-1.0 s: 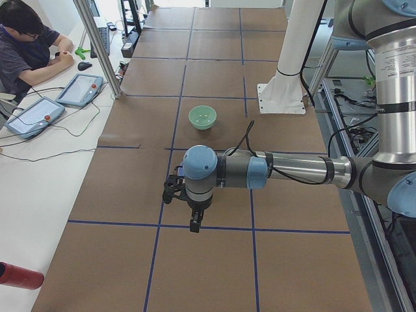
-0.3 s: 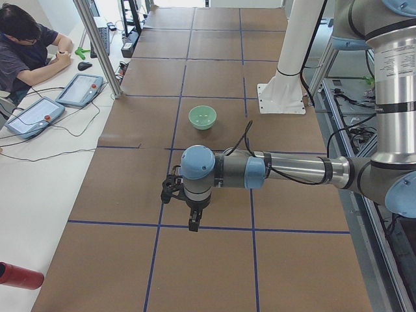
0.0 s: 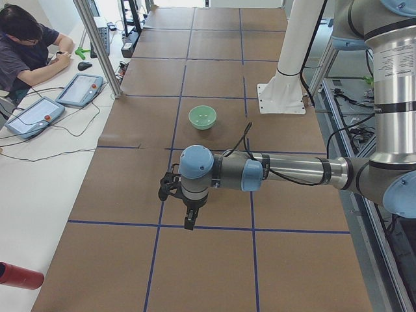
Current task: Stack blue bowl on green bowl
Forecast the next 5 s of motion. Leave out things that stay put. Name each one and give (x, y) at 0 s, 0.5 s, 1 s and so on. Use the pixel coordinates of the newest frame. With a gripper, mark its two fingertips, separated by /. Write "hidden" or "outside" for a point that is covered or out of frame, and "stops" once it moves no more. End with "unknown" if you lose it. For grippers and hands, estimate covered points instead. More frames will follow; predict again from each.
blue bowl: hidden hidden (194, 175) (194, 175) (193, 171) (192, 156) (190, 141) (188, 113) (195, 107) (198, 111) (200, 114)
robot's left gripper: (191, 224)/(198, 201) (188, 205)/(194, 184) (191, 193)/(193, 175) (188, 193)/(189, 176) (189, 188)/(189, 183) (192, 177)/(192, 177) (191, 152)/(191, 152) (191, 122)/(191, 121) (202, 115)/(202, 114) (203, 120)/(203, 120) (204, 122)/(204, 121)

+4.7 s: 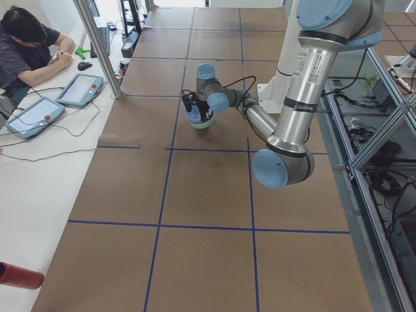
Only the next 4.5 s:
robot's left gripper: (203, 121)/(203, 121) (204, 122)/(204, 122) (205, 123)/(204, 122) (208, 126)/(203, 116) (204, 132)/(201, 118) (192, 172)/(196, 155) (192, 223)/(201, 202) (196, 232)/(203, 209) (199, 230)/(205, 207) (199, 230)/(205, 206)

